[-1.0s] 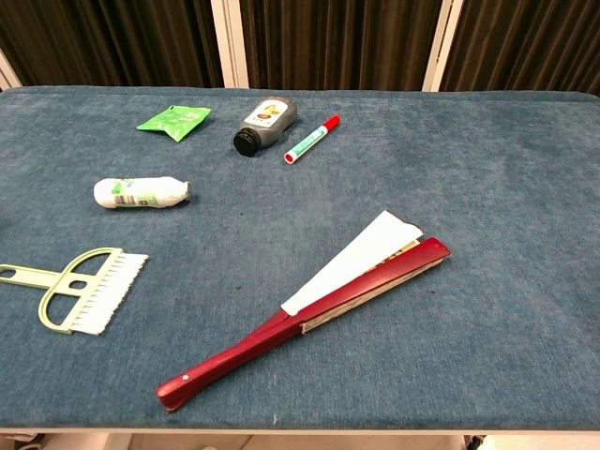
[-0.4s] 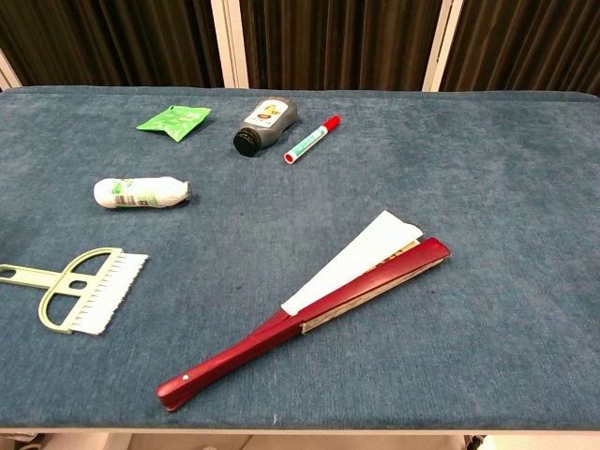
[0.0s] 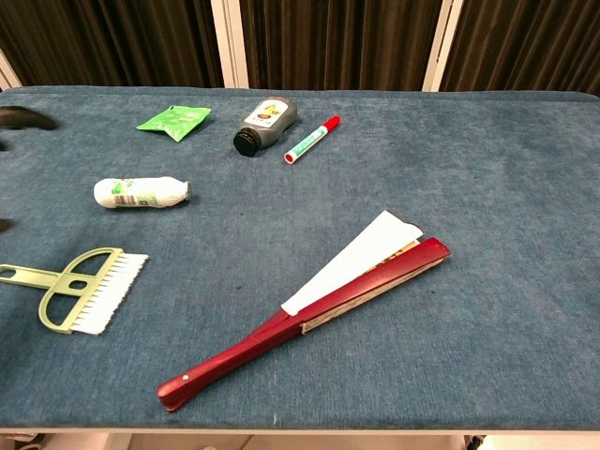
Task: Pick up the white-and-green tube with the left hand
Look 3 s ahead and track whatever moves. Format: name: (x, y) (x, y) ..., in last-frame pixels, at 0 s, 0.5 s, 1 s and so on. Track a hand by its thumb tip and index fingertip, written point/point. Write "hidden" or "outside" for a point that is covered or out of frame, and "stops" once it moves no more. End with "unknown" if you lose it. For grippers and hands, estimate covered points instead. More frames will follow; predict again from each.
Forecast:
white-and-green tube-shaped bottle: (142, 192) (142, 192) (142, 192) (141, 192) (139, 190) (129, 188) (119, 128)
left robot hand: (10, 224)/(56, 125) (137, 198)/(177, 126) (149, 193)/(180, 148) (152, 202)/(176, 170) (142, 202)/(162, 177) (129, 198)/(145, 175) (114, 142)/(132, 111)

